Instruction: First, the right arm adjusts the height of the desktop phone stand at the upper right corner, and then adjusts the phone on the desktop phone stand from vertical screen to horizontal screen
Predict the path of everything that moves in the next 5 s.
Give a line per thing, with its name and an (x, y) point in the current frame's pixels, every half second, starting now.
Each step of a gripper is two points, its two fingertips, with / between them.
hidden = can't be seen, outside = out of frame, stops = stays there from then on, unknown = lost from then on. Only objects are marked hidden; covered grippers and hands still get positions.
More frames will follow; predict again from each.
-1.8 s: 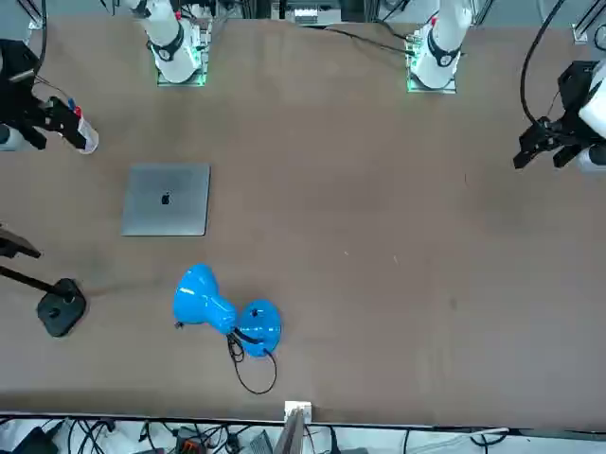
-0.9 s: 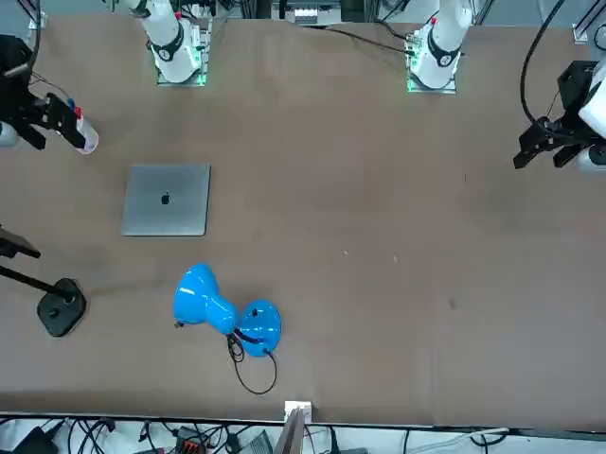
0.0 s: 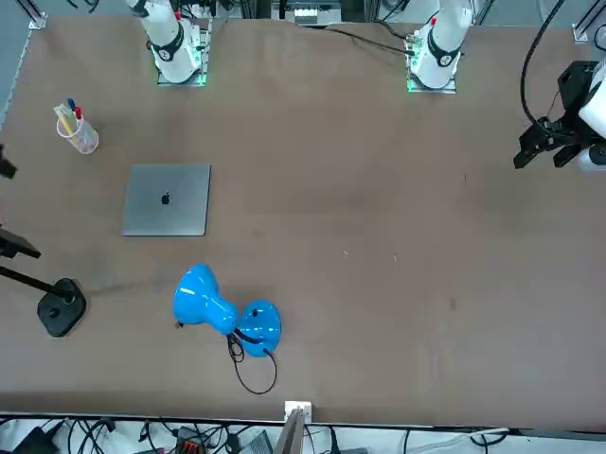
left gripper: (13, 175)/(0, 178) outside outside outside outside outside outside outside outside outside (4, 268)/(0, 276)

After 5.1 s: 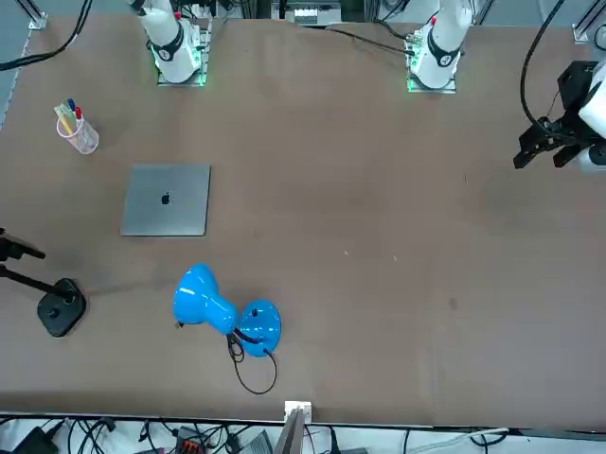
black smartphone: (11, 243) (20, 246) (28, 249) (31, 250) stops
left gripper: (4, 268)/(0, 276) (14, 271)/(8, 280) (24, 274)/(16, 284) (29, 276)/(20, 286) (32, 278)/(23, 288) (29, 277)/(21, 288) (21, 273)/(13, 284) (13, 270)/(5, 281) (25, 272)/(14, 283) (37, 275)/(24, 285) (51, 276)/(38, 289)

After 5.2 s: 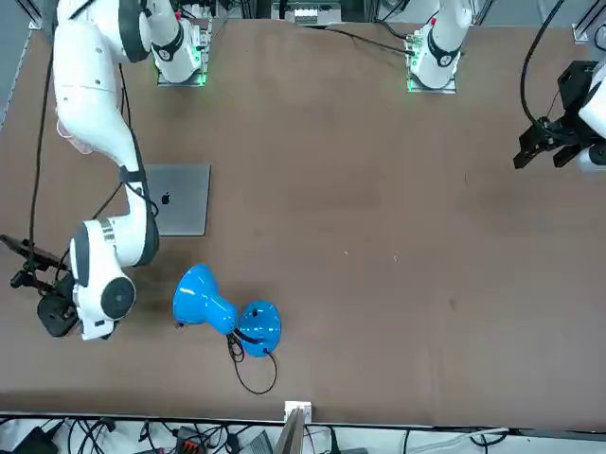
left gripper: (59, 275)/(47, 291) (56, 266)/(45, 288) (52, 257)/(43, 282) (50, 252)/(40, 276) (47, 249)/(37, 273) (45, 248)/(35, 270) (43, 249)/(34, 266) (40, 251)/(35, 262) (39, 252)/(34, 262) stops

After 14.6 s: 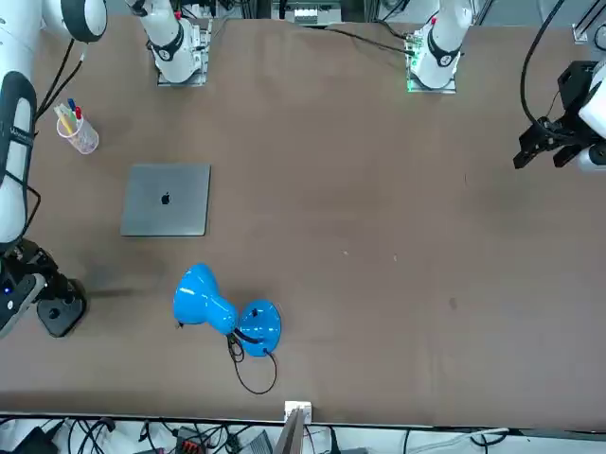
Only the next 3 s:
left gripper: (48, 254)/(38, 263) (50, 254)/(34, 265) (52, 251)/(27, 268) (54, 245)/(16, 271) (59, 203)/(18, 220) (73, 158)/(32, 170) (82, 136)/(42, 147)

